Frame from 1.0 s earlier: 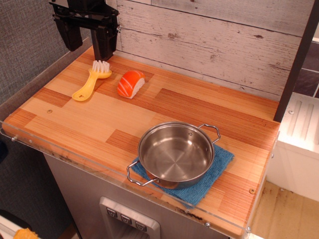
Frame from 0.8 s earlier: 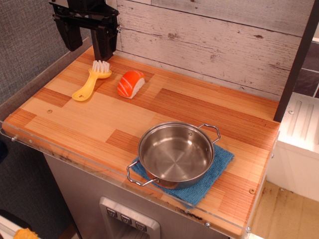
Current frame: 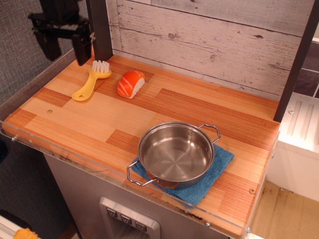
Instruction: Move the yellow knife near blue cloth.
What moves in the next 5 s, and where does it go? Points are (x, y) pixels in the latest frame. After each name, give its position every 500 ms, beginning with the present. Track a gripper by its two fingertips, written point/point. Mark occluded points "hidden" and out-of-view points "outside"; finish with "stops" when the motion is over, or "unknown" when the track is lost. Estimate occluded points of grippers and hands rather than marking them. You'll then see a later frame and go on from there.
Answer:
yellow brush with white bristles: (93, 81) (93, 81) (93, 81) (90, 80) (81, 79) (83, 38) (144, 56) (171, 81) (176, 95) stops
black robot gripper: (54, 59)/(83, 64) (56, 74)/(84, 78) (66, 88)/(94, 92) (74, 87)/(93, 90) (69, 87)/(83, 89) (71, 47)/(87, 47) (132, 63)/(148, 67) (160, 90)/(177, 93) (165, 105)/(180, 107) (151, 97)/(179, 103) (112, 51)/(145, 55)

